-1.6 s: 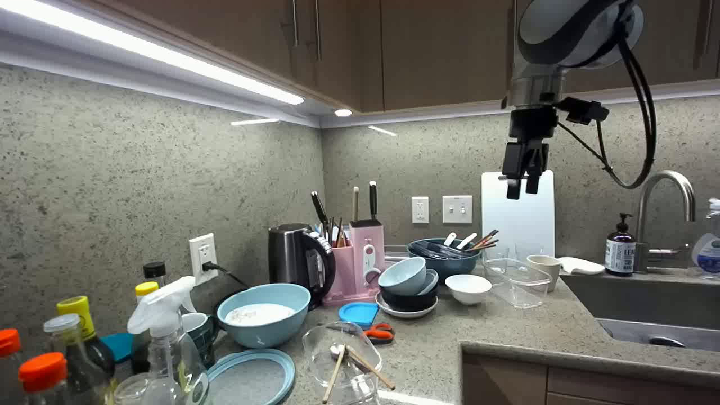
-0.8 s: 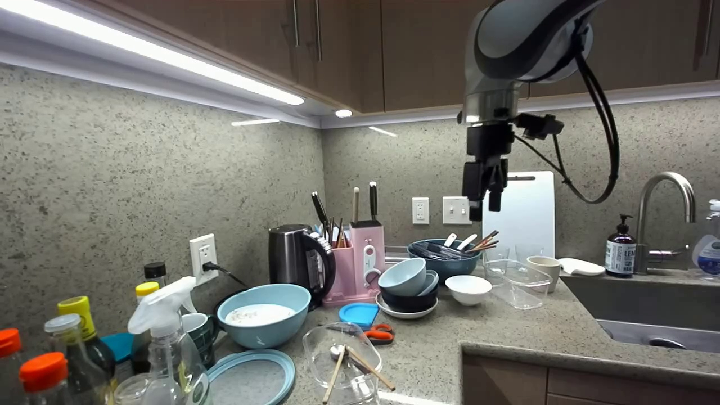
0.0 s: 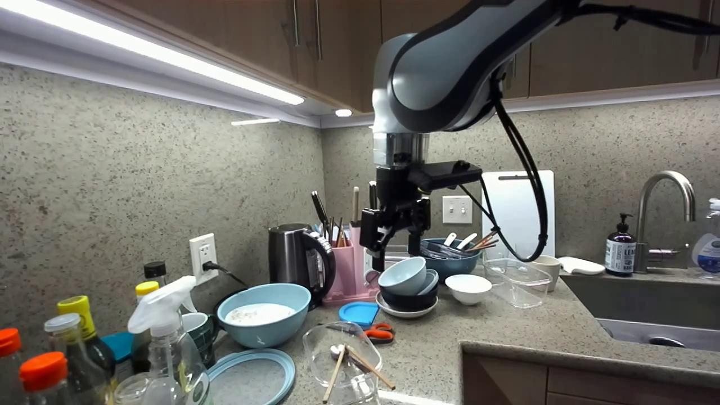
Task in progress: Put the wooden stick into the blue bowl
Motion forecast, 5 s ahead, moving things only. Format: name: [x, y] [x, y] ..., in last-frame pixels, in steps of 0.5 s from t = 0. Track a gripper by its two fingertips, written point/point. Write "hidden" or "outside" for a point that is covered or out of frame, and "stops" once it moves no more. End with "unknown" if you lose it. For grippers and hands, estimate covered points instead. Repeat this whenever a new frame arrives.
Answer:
gripper: [413, 256]/[380, 270] [406, 285]/[366, 290] [360, 333]/[310, 319] [349, 341]/[303, 323] [355, 361]/[306, 342] [350, 395]/[309, 380] [329, 396]/[314, 390] [322, 391]/[315, 388] [333, 399]/[303, 387] [332, 403]/[304, 392] [317, 402]/[313, 400]

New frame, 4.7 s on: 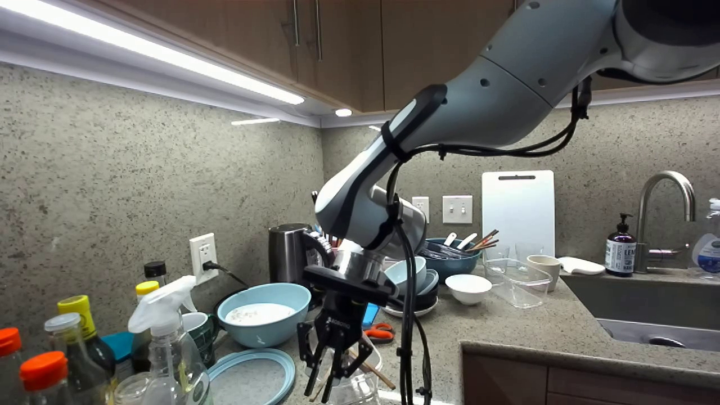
wooden stick: [327, 376] [328, 368] [328, 360] [326, 348] [319, 330] [312, 311] [307, 307] [304, 310] [300, 313] [293, 314] [289, 315]
gripper: [324, 403]/[308, 397] [315, 404]/[311, 402] outside [325, 356]/[320, 356] [328, 337]/[323, 338] [327, 323]/[322, 324] [313, 319]/[309, 320] [329, 324]/[325, 325] [324, 328]/[320, 328] [311, 333]/[307, 333] [302, 335]/[298, 335]

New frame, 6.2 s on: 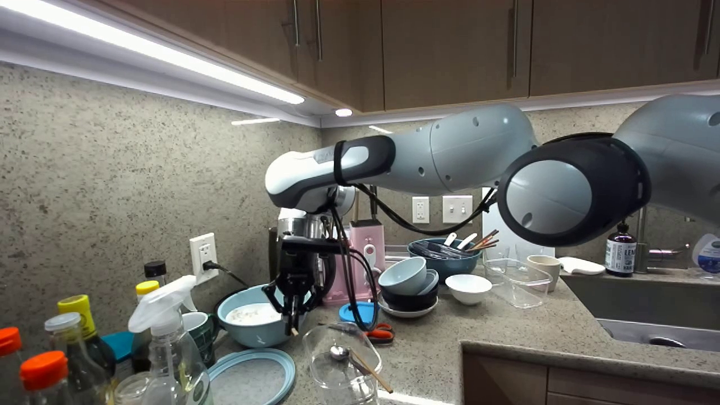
wooden stick: [287, 316] [296, 340] [305, 364] [314, 387] stops
gripper: [293, 335]/[290, 336] [310, 333]/[302, 334] [323, 325]/[290, 326] [309, 323]/[263, 320] [312, 327]/[268, 330] [316, 322]/[272, 329] stops

